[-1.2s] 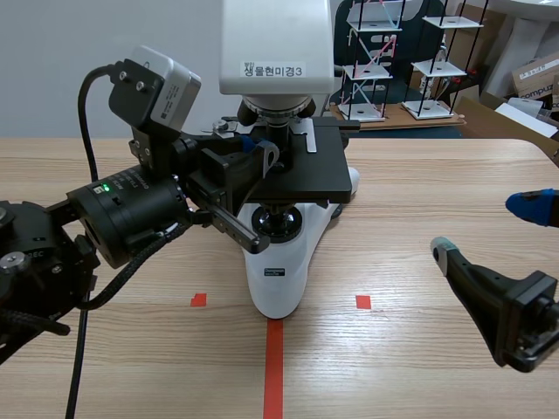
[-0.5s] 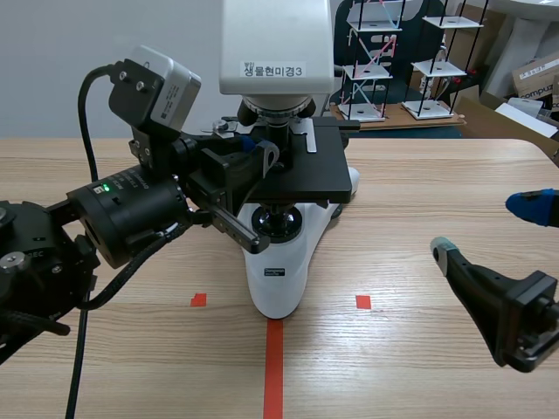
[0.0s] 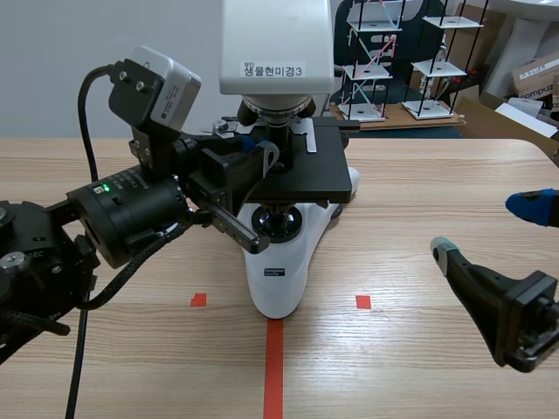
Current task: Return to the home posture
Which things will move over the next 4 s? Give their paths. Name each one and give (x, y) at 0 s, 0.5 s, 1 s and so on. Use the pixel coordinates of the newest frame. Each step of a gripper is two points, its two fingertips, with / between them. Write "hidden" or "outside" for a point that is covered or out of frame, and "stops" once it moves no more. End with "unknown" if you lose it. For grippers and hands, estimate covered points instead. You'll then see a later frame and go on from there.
left gripper: (264, 143)/(273, 148) (201, 184)/(210, 189) (77, 204)/(149, 259) (58, 225)/(147, 295) (55, 230)/(147, 301) (54, 225)/(146, 296) stops

